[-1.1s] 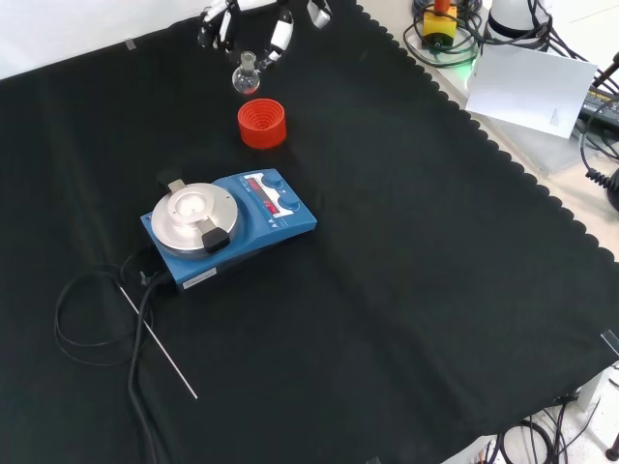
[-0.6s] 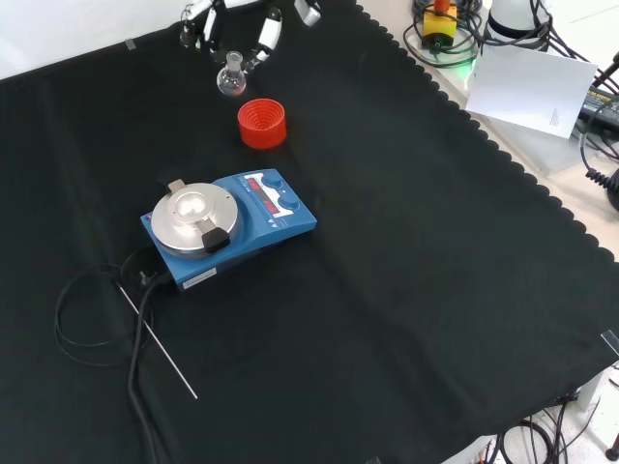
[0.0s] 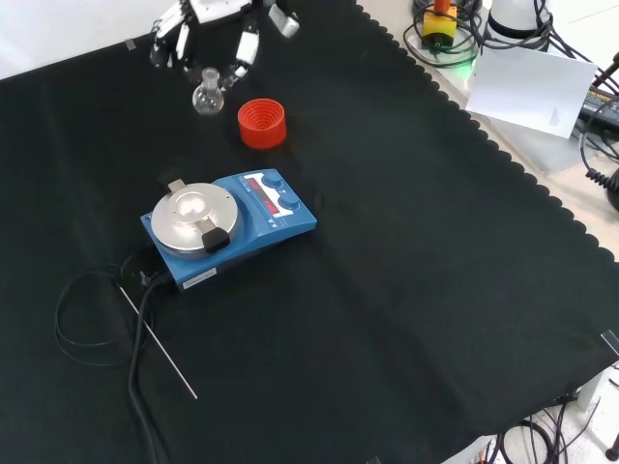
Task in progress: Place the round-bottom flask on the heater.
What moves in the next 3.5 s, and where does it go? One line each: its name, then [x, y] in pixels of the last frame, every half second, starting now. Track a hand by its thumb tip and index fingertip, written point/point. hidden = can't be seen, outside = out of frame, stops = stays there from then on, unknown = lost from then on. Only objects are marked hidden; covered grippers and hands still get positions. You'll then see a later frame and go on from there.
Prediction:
glass round-bottom flask: [208, 95] [187, 134] [180, 167] [184, 186] [189, 196] stops
robot hand: [221, 86]/[195, 78] [200, 126]/[172, 120] [193, 158]/[162, 158] [197, 177]/[167, 181] [203, 186]/[170, 188] [204, 183]/[162, 184] [205, 178]/[152, 177] [205, 175]/[146, 173]

